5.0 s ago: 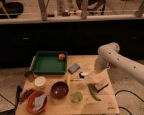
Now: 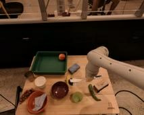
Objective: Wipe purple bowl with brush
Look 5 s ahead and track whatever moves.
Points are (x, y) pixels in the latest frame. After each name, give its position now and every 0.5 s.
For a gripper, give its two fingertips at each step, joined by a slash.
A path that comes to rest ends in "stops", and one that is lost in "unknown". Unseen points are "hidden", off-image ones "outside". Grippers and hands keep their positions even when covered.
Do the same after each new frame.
white dish brush: (84, 80) (82, 80) (81, 80) (79, 81) (77, 81) (76, 82) (74, 82) (73, 82) (71, 83) (70, 83) (68, 84)
robot's right gripper: (87, 81)/(87, 80) (85, 82)/(84, 81) (81, 82)/(81, 81) (79, 83)/(79, 82) (76, 84)/(75, 83) (74, 85)/(74, 84) (73, 85)/(73, 84) (72, 85)/(72, 84) (71, 85)/(71, 84) (71, 85)/(70, 85) (72, 85)/(72, 84)

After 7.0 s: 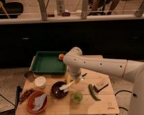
white dish brush: (72, 83) (65, 82) (62, 85) (67, 84) (70, 81) (64, 81) (60, 86) (70, 85) (71, 81) (63, 83) (63, 85)
robot's right gripper: (76, 83)/(75, 83) (71, 79)/(71, 79) (65, 84)/(65, 83) (73, 85)/(73, 84) (77, 80)/(76, 79) (67, 79)/(66, 78) (64, 85)/(64, 84) (75, 85)/(74, 84) (75, 80)/(75, 79) (66, 79)/(65, 78) (67, 85)/(66, 84)

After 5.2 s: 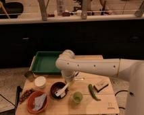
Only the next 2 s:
white dish brush: (66, 87) (67, 83) (67, 82) (68, 84) (69, 85)
robot's right gripper: (70, 85)/(69, 85) (75, 81)/(74, 80) (66, 81)/(65, 80) (67, 85)/(66, 84) (74, 82)/(74, 81)

